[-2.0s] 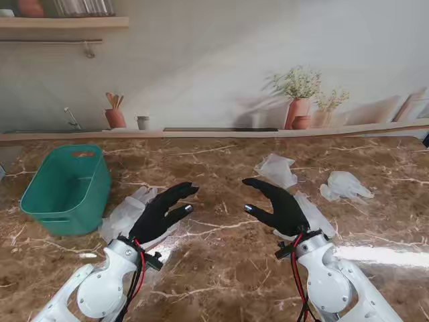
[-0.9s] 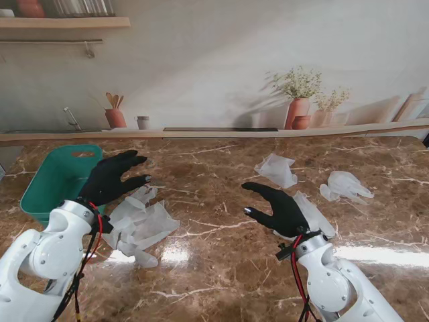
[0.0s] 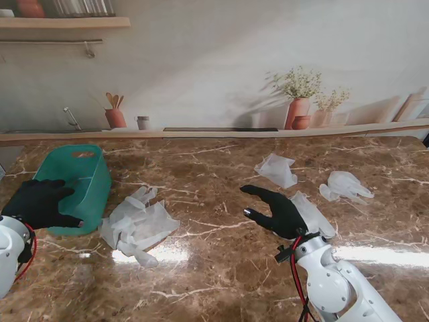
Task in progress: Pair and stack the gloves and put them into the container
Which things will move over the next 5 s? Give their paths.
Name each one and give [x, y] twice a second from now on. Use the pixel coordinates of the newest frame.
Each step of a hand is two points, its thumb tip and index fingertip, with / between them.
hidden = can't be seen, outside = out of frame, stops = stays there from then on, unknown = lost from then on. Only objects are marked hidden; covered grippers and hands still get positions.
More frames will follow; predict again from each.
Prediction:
green plastic basket: [66, 189] [66, 189] [66, 187] [76, 178] [109, 160] [141, 143] [187, 149] [212, 153] [222, 155] [227, 157] [230, 158]
left robot hand: [83, 223]/[74, 191] [64, 232]/[64, 203] [66, 221]/[72, 205] [78, 205]/[85, 192] [114, 188]/[120, 175] [148, 171]/[153, 158] [193, 171]/[199, 159] [218, 173]/[223, 162] [228, 177]/[234, 165] [235, 179]/[241, 168] [240, 182]/[242, 169]
right robot hand: [244, 212]/[240, 188] [241, 212]/[237, 191] [241, 213]/[237, 193] [242, 214]/[237, 195] [247, 214]/[243, 195] [253, 213]/[249, 195] [260, 212]/[256, 193] [264, 212]/[260, 192] [267, 211]/[263, 192] [270, 212]/[267, 192] [271, 213]/[268, 193]

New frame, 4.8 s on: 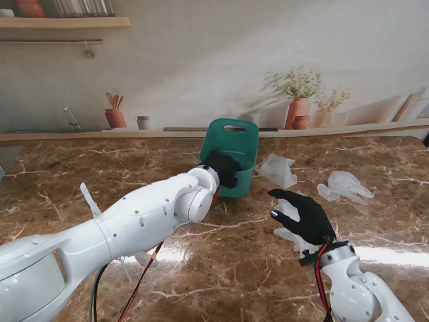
translucent disposable glove: [305, 225] [305, 225] [305, 225] [305, 225] [305, 225] [305, 225] [305, 225] [305, 225] [305, 225] [302, 217] [290, 203]
left robot hand: [237, 180]/[242, 169] [245, 184]/[243, 168] [244, 177]/[240, 157] [244, 171]/[236, 146] [219, 185]/[214, 156] [193, 200]/[190, 171] [186, 203]/[183, 175] [184, 203]/[181, 176] [182, 202]/[179, 176] [184, 205]/[184, 180] [195, 210]/[195, 185]
right robot hand: [271, 213]/[267, 193] [271, 213]/[269, 193] [271, 212]/[268, 192] [270, 210]/[267, 190] [271, 208]/[269, 189] [283, 203]/[285, 187] [302, 200]/[304, 182] [305, 201]/[306, 183] [298, 201]/[299, 188] [298, 188]/[299, 180] [291, 176]/[292, 169]

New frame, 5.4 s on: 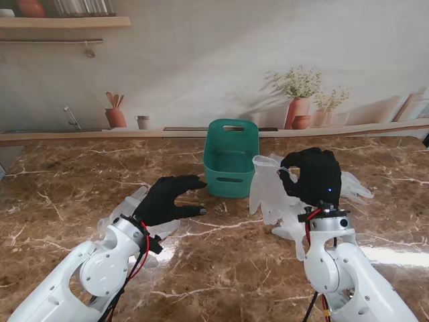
translucent disposable glove: [273, 191] [255, 200] [233, 218] [219, 245] [213, 273] [218, 261] [219, 253] stops
left robot hand: [206, 211]/[207, 184] [223, 208]/[221, 179] [222, 207]/[220, 187] [206, 230]/[209, 219] [200, 254]/[205, 242] [208, 232]/[211, 222] [215, 219]/[215, 209] [213, 214]/[212, 199] [207, 211]/[205, 190] [201, 206]/[199, 185] [199, 203]/[196, 184]
right robot hand: [280, 172]/[282, 164] [262, 178]/[264, 171] [246, 199]/[248, 192] [234, 231]/[237, 223] [224, 256]/[227, 246] [226, 229]/[228, 221] [231, 219]/[233, 211] [252, 211]/[255, 202] [277, 203]/[282, 192] [296, 203]/[299, 187] [299, 206]/[300, 189]

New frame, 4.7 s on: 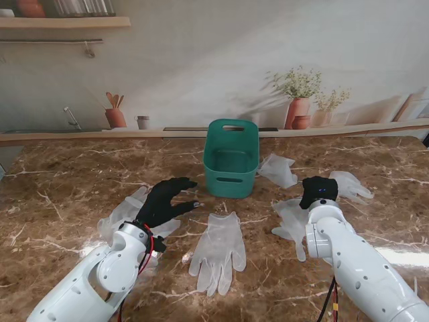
translucent disposable glove: [299, 223] [299, 223] [293, 221] [286, 218] [269, 211] [263, 209] [262, 208] [258, 206] [256, 204] [253, 206] [240, 220]
left robot hand: [200, 204]/[197, 184] [198, 203]/[196, 184] [202, 204]/[200, 186] [206, 206]/[205, 189] [228, 224]/[228, 196] [245, 230]/[246, 201] [231, 221]/[247, 209] [240, 229]/[242, 197] [250, 230]/[243, 193] [246, 211]/[243, 191] [233, 203]/[232, 192]
right robot hand: [301, 205]/[303, 187] [298, 206]/[298, 191] [295, 199]/[295, 188] [291, 193]/[292, 185] [282, 189]/[282, 180] [272, 187]/[272, 178] [274, 184]/[274, 176] [272, 183]/[271, 175] [268, 182]/[267, 173] [269, 187]/[268, 178] [267, 207]/[265, 198]

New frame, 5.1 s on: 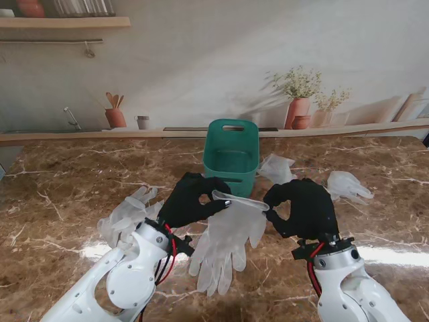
translucent disposable glove: [237, 223] [233, 227] [225, 231] [224, 232] [226, 233] [229, 235] [231, 237] [239, 229] stops
left robot hand: [230, 203]/[230, 193] [222, 207]/[225, 199] [223, 205]/[226, 197] [222, 206]/[227, 198] [222, 209]/[227, 199] [223, 213]/[228, 201] [223, 201]/[232, 187] [223, 229]/[233, 198] [228, 215]/[232, 199] [229, 208]/[229, 199] [225, 207]/[223, 200]
right robot hand: [267, 212]/[265, 203] [256, 225]/[257, 215] [237, 233]/[239, 222] [222, 224]/[231, 205] [212, 222]/[215, 187] [221, 223]/[210, 184] [242, 217]/[235, 211] [245, 211]/[243, 201] [241, 212]/[240, 203] [241, 212]/[240, 204] [245, 213]/[242, 204]

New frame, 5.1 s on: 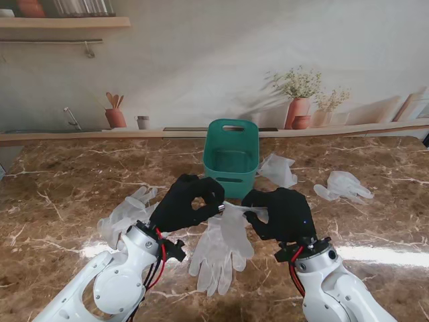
translucent disposable glove: [237, 230] [233, 234] [230, 239] [226, 243] [219, 274] [219, 273] [221, 264] [218, 251] stops
left robot hand: [224, 207]/[222, 200] [220, 214]/[220, 207] [217, 221]/[217, 214] [213, 228]/[215, 221] [200, 260]/[203, 252] [200, 253]/[202, 245] [203, 234]/[204, 226] [207, 218]/[208, 210] [206, 221]/[208, 211] [196, 226]/[199, 208] [190, 225]/[193, 205]
right robot hand: [246, 213]/[243, 205] [247, 218]/[243, 209] [248, 223]/[243, 214] [249, 228]/[243, 219] [242, 262]/[238, 250] [236, 251]/[233, 240] [232, 230]/[230, 220] [234, 218]/[235, 208] [237, 220]/[239, 208] [237, 223]/[240, 201] [227, 226]/[227, 203]

